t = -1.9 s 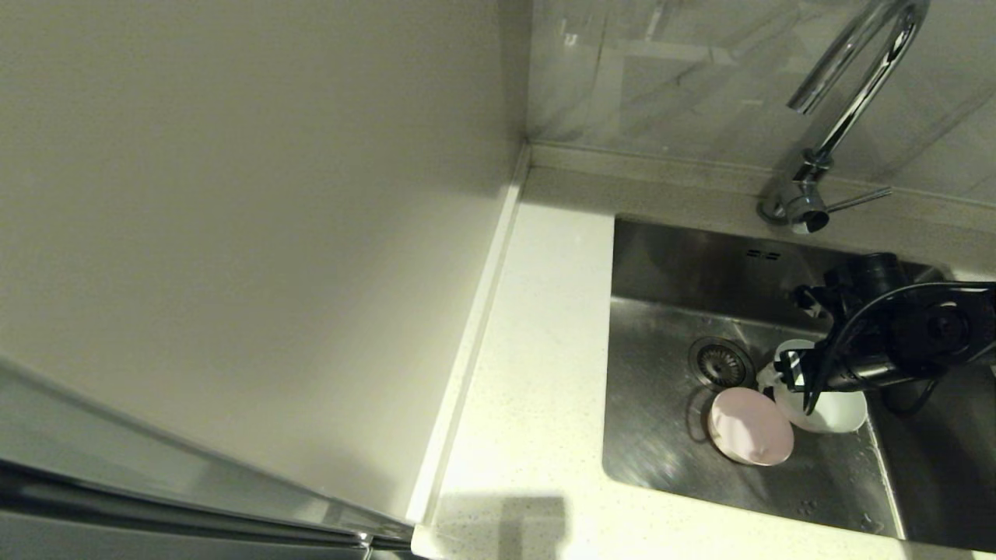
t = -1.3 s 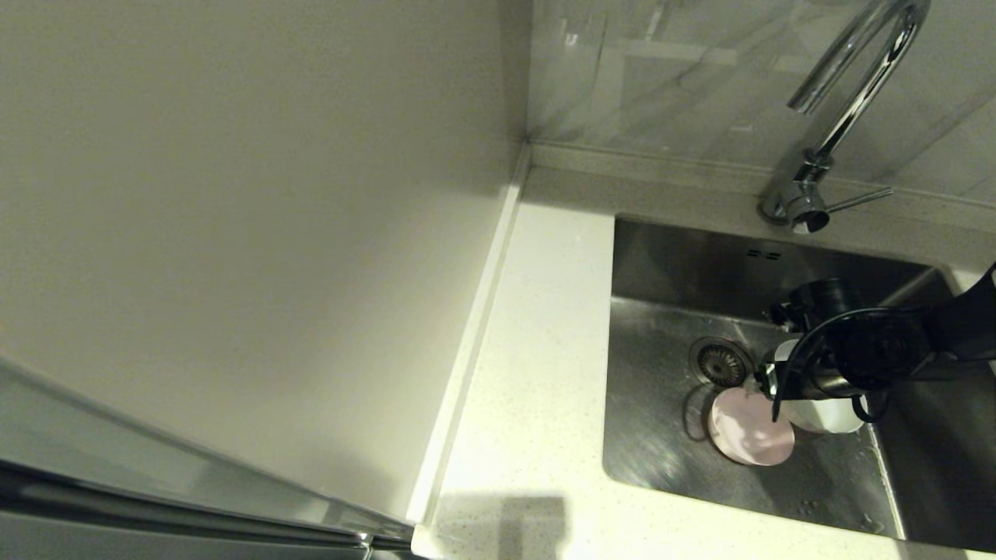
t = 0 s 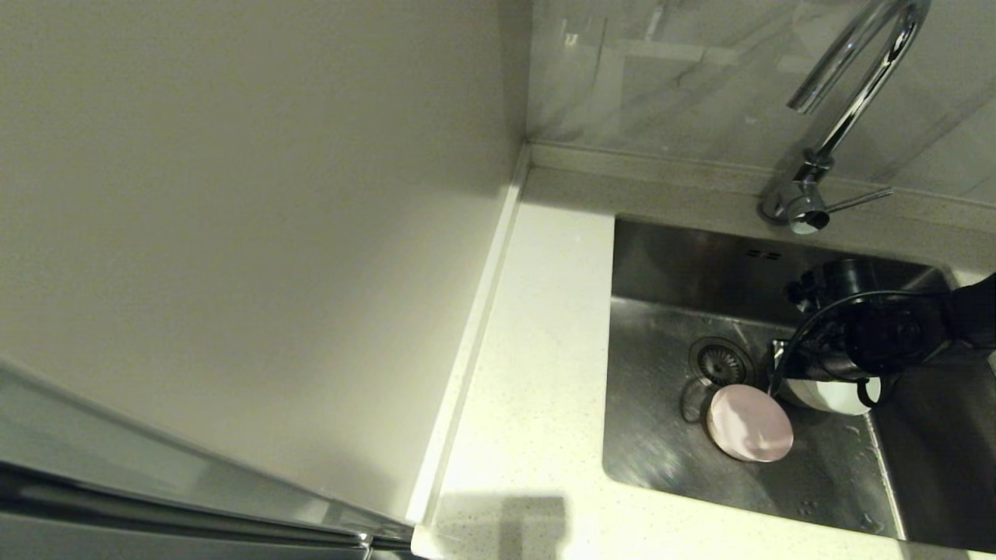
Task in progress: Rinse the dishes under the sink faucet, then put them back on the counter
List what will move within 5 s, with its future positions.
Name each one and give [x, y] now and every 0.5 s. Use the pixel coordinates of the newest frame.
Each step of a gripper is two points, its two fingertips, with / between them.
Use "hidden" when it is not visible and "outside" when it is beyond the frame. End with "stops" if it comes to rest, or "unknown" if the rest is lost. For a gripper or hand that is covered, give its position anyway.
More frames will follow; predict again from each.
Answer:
white bowl: [829, 370] [850, 313] [880, 298] [910, 285] [937, 274] hidden hidden hidden hidden hidden hidden
robot's right gripper: [791, 370]/[793, 370] [819, 295]/[820, 296] [873, 197]/[873, 200] [868, 240]/[868, 243] [938, 239]/[940, 240] outside outside outside outside outside [854, 312]/[936, 304]

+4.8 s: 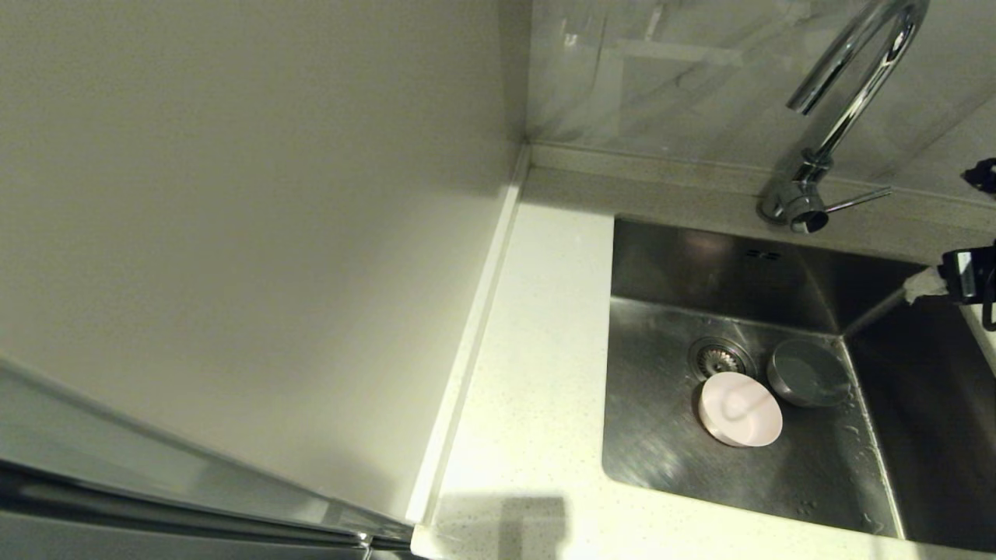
pink bowl: [741, 409] [740, 406] [740, 404] [740, 401] [741, 401] [743, 401] [750, 403] [761, 406] hidden hidden hidden
robot's right gripper: [911, 292]/outside [797, 342]/[871, 329] [738, 378]/[801, 361] [708, 422]/[767, 402] [687, 424]/[743, 405] [682, 423]/[737, 406] [707, 421]/[730, 414] [727, 400]/[728, 399] [782, 324]/[784, 324] [984, 336]/[986, 336] outside

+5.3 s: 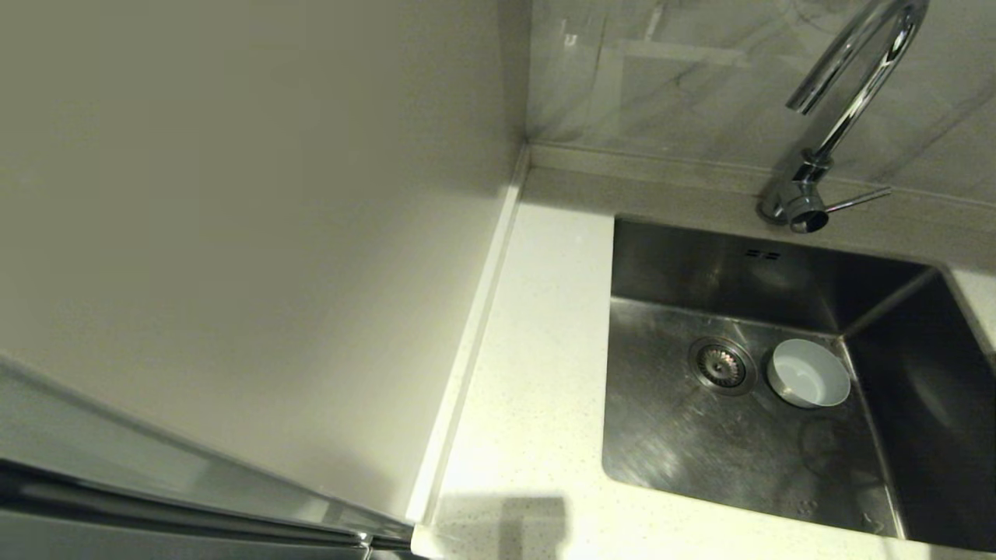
pale blue bowl: [809, 373] [809, 373] [809, 373] [809, 373] [809, 373] [809, 373] [809, 373] [809, 373] [832, 372] [860, 367] [906, 352]
robot's right gripper: outside outside outside outside [836, 355]/[914, 334] [778, 373]/[842, 356] [758, 373]/[818, 361] [765, 382]/[813, 374] [793, 380]/[795, 379] [806, 372]/[807, 372] [855, 359]/[857, 358]

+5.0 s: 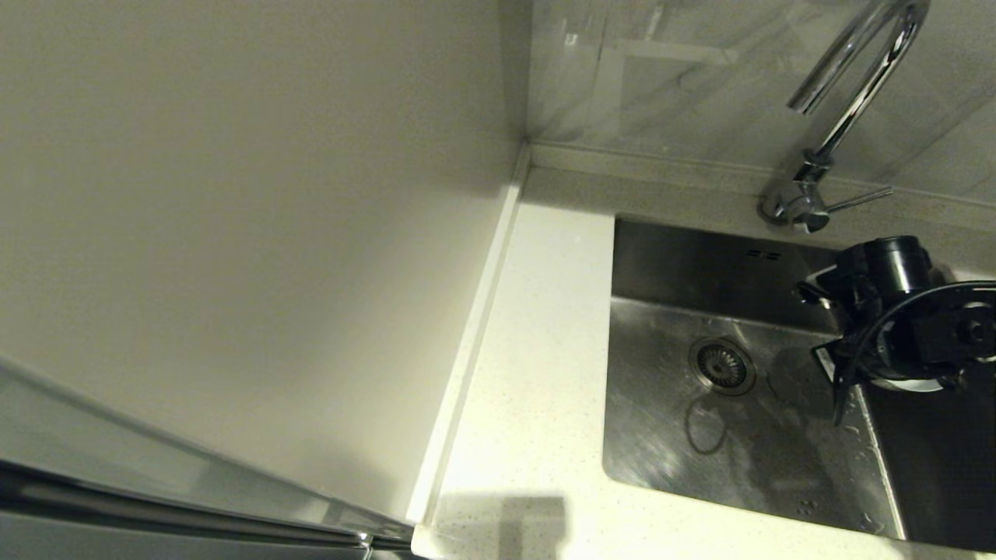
robot's right gripper: [855, 359]/[857, 358] outside outside outside outside outside outside outside [993, 230]/outside outside outside

